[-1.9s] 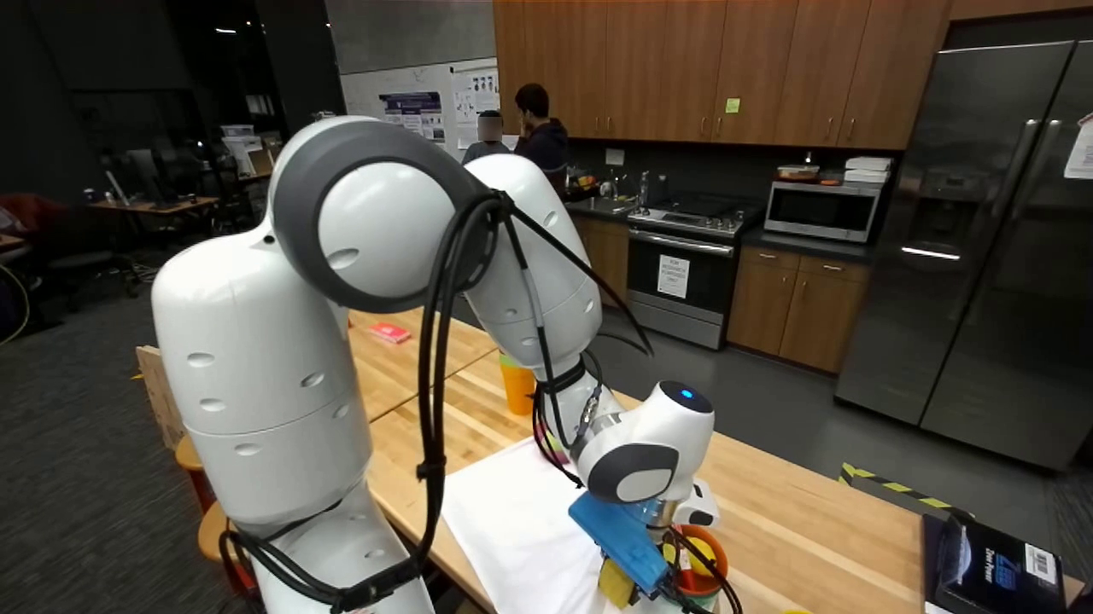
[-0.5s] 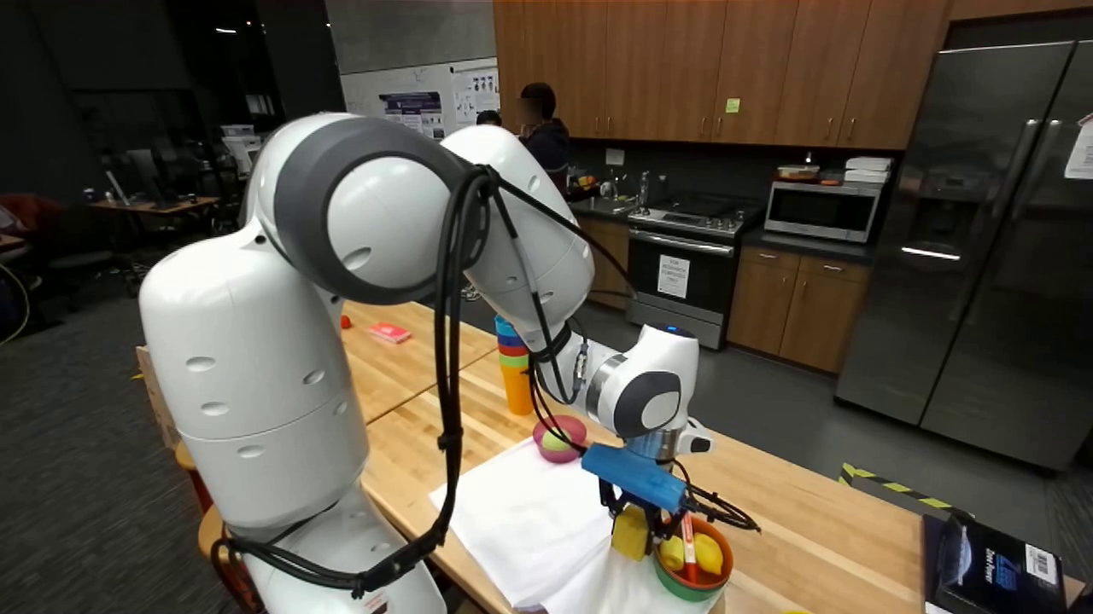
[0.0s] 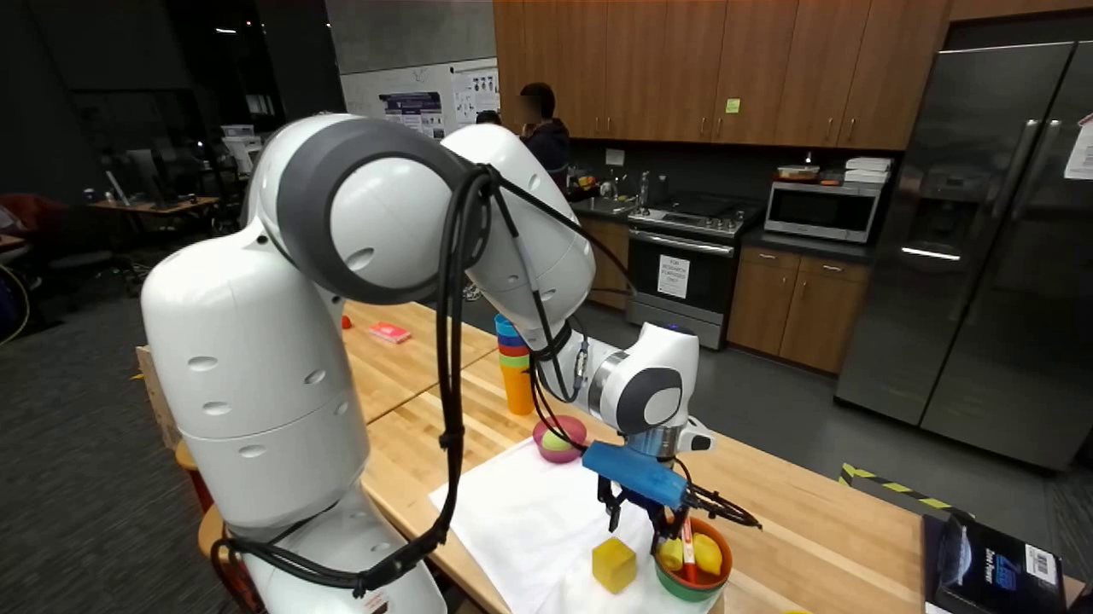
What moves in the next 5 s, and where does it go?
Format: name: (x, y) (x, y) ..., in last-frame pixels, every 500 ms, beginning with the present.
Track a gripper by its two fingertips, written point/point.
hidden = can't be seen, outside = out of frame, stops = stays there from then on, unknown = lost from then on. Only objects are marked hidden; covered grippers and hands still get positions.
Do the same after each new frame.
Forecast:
yellow block: (615, 565) (608, 571) (608, 571) (608, 571) (615, 580) stops
gripper: (653, 551)/(615, 530) (655, 555)/(605, 528) (641, 574)/(594, 542) (640, 584)/(601, 549) (639, 586)/(609, 556) (634, 588)/(607, 561) (636, 590)/(602, 556) (637, 589)/(603, 554) (640, 584)/(609, 546) (636, 599)/(606, 559) (633, 600)/(613, 575)

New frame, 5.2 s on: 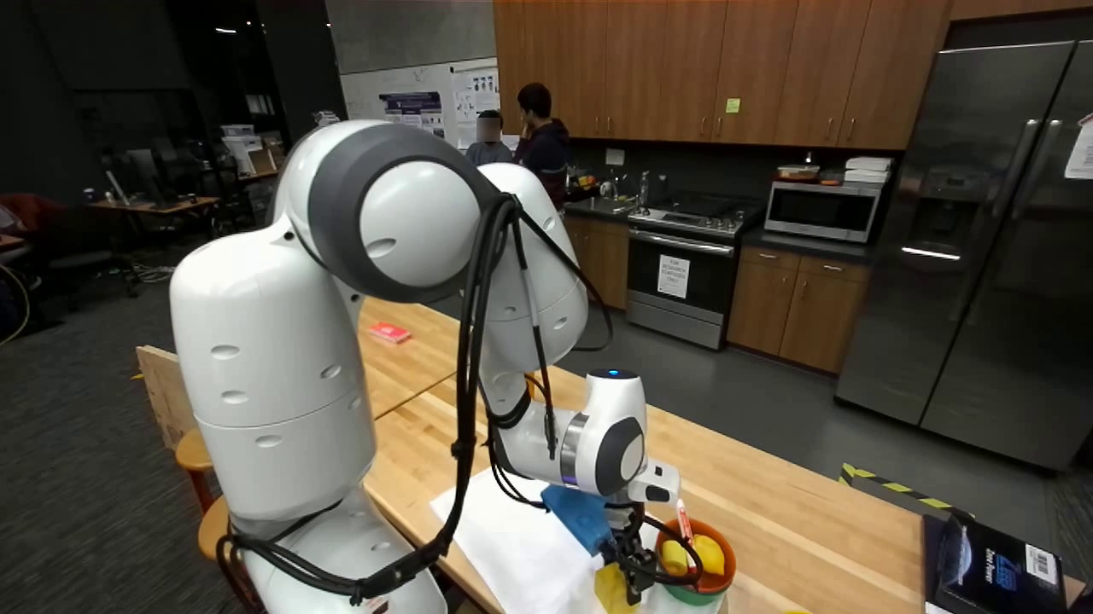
yellow block: (617, 588) (621, 587) (623, 588) (623, 588) (623, 588) (623, 588) (623, 588) (623, 589) (623, 590) (629, 596) (637, 602)
gripper: (635, 600)/(613, 577) (645, 590)/(621, 569) (653, 568)/(626, 548) (658, 568)/(623, 542) (663, 569)/(624, 539) (651, 578)/(625, 542) (630, 587)/(607, 551) (630, 586)/(606, 551) (638, 605)/(604, 577) outside/(611, 595) outside/(618, 602)

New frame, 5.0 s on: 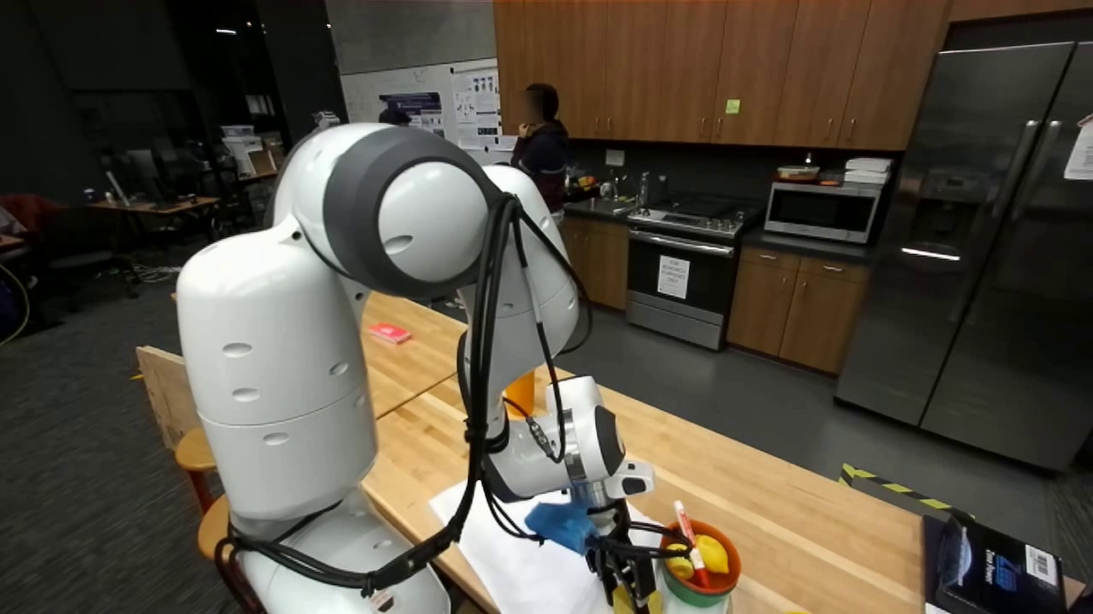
yellow block: (637, 602) (637, 602) (639, 571) (635, 526) (627, 482) (612, 470) (647, 478) (653, 485) stops
gripper: outside/(618, 602) outside/(619, 602) (648, 584)/(620, 571) (652, 530)/(623, 521) (642, 489)/(613, 483) (627, 476)/(599, 473) (666, 482)/(639, 479) (671, 493)/(644, 491) (670, 497)/(633, 493) (668, 489)/(629, 486) (666, 451)/(630, 450)

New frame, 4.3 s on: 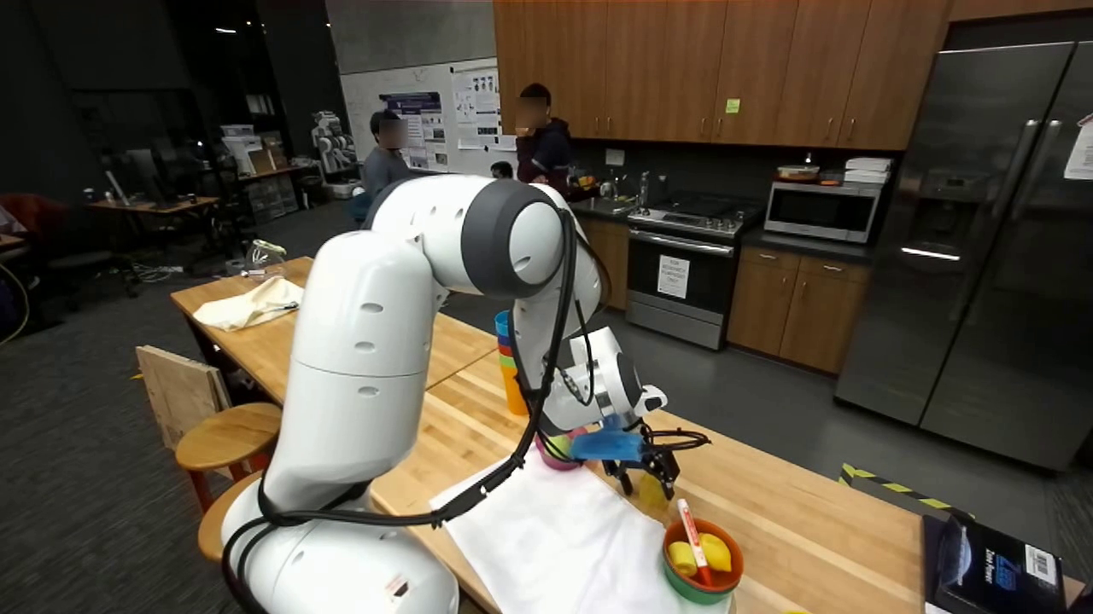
gripper: (670, 496)/(632, 492) (667, 461)/(630, 460) (667, 435)/(632, 433) (667, 429)/(632, 427) (684, 423)/(646, 423) (732, 403)/(690, 391) (715, 403)/(673, 381) (714, 404)/(672, 382) (700, 420)/(663, 393) (682, 446)/(654, 416) (682, 446)/(655, 417)

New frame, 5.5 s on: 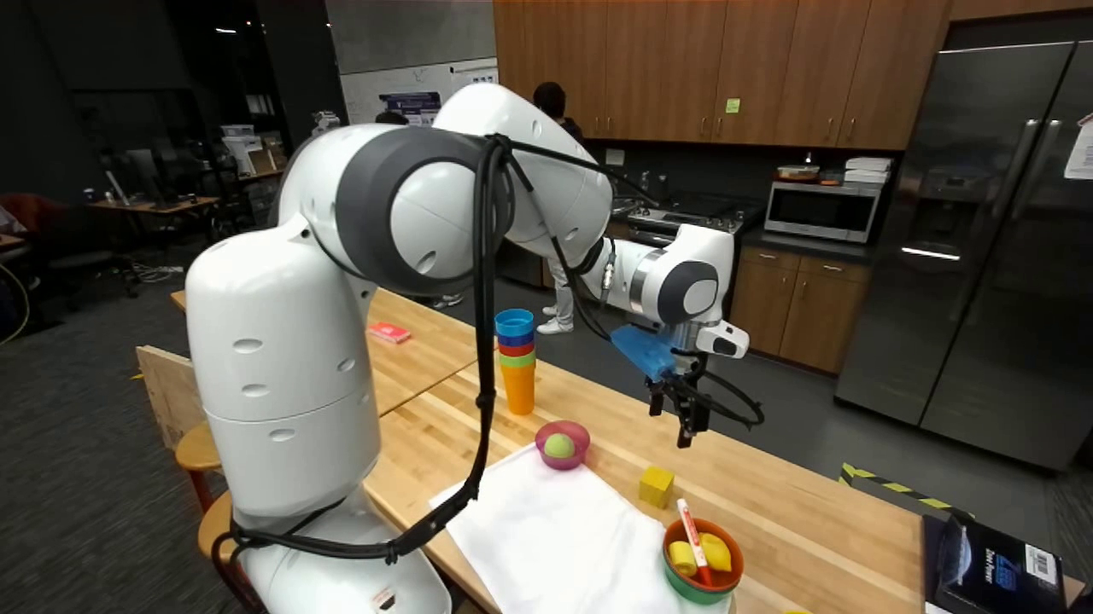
gripper: (682, 446)/(655, 417) (684, 450)/(655, 422) (715, 461)/(678, 439) (714, 466)/(672, 445) (713, 465)/(672, 445) (696, 459)/(647, 449) (683, 467)/(630, 464) (683, 467)/(630, 464) (670, 461)/(619, 467) (668, 493)/(617, 504) (724, 511)/(668, 526)

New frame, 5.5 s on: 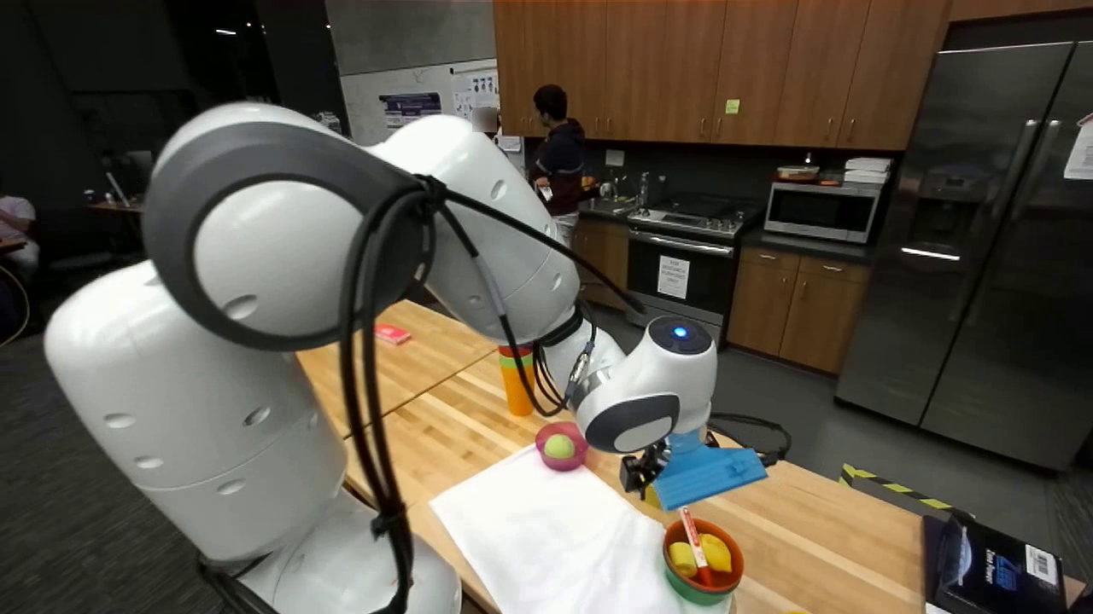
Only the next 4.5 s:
gripper: (693, 479)/(643, 495) (679, 447)/(638, 462) (699, 472)/(655, 487) (699, 479)/(654, 493) (703, 491)/(657, 505) (720, 487)/(672, 501) (699, 494)/(649, 503) (689, 535)/(633, 536) stops

